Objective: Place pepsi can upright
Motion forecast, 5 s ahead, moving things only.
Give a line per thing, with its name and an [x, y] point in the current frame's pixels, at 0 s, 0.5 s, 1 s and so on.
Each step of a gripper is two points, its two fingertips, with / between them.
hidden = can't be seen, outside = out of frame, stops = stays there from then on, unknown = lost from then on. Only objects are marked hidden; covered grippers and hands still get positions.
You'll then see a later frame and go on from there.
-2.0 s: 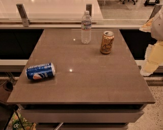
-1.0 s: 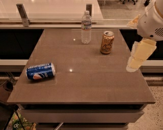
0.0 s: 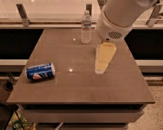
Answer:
robot gripper: [99, 72]/[96, 27] [86, 73]/[84, 30] [75, 73]/[72, 31] [67, 73]/[64, 32] [63, 73]/[60, 33] [59, 73]/[57, 34] [57, 71]/[55, 34] [54, 73]/[54, 38] [50, 76]/[51, 40] [46, 78]/[46, 43] [41, 80]/[42, 46]

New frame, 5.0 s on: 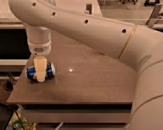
blue pepsi can: [40, 71] [40, 71] [40, 71] [40, 71] [40, 72] [40, 72] [40, 72] [45, 70] [51, 68] [55, 65] [59, 61]
robot gripper: [41, 80]/[42, 46] [39, 83]/[41, 49] [40, 85]/[41, 52] [41, 84]/[41, 58] [42, 79]/[41, 67] [42, 79]/[41, 67] [42, 79]/[41, 67] [47, 77]/[47, 65] [53, 75]/[53, 63] [57, 72]/[58, 60] [61, 69]/[62, 57]

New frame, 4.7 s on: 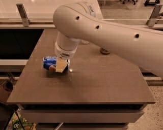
blue pepsi can: [56, 63] [60, 60] [62, 59] [63, 58] [63, 54] [62, 50] [60, 49] [56, 50] [56, 52] [57, 51] [59, 51]
robot gripper: [59, 71]/[59, 59] [62, 68]/[63, 56] [64, 67]/[64, 54] [64, 66]/[65, 53] [66, 63]/[66, 49] [65, 59]/[64, 44] [63, 59]/[62, 43] [60, 61]/[59, 45] [59, 63]/[59, 47] [59, 63]/[60, 47] [60, 62]/[62, 46]

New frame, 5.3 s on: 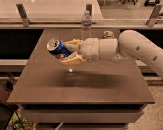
blue pepsi can: [60, 51] [61, 51] [61, 54] [61, 56] [60, 59] [57, 62] [55, 64] [54, 66] [52, 68] [50, 69] [48, 69]
robot gripper: [61, 62]/[62, 46] [62, 63]/[63, 47] [62, 66]/[63, 49] [61, 69]/[63, 52] [61, 72]/[62, 55] [57, 74]/[59, 57] [55, 75]/[57, 59] [53, 77]/[55, 61] [51, 78]/[54, 63] [49, 79]/[52, 64] [47, 79]/[50, 64]

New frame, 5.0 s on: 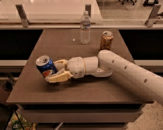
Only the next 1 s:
blue pepsi can: [48, 69] [49, 69] [53, 69]
robot gripper: [47, 79]/[50, 64] [48, 82]/[49, 63] [52, 91]/[50, 59]

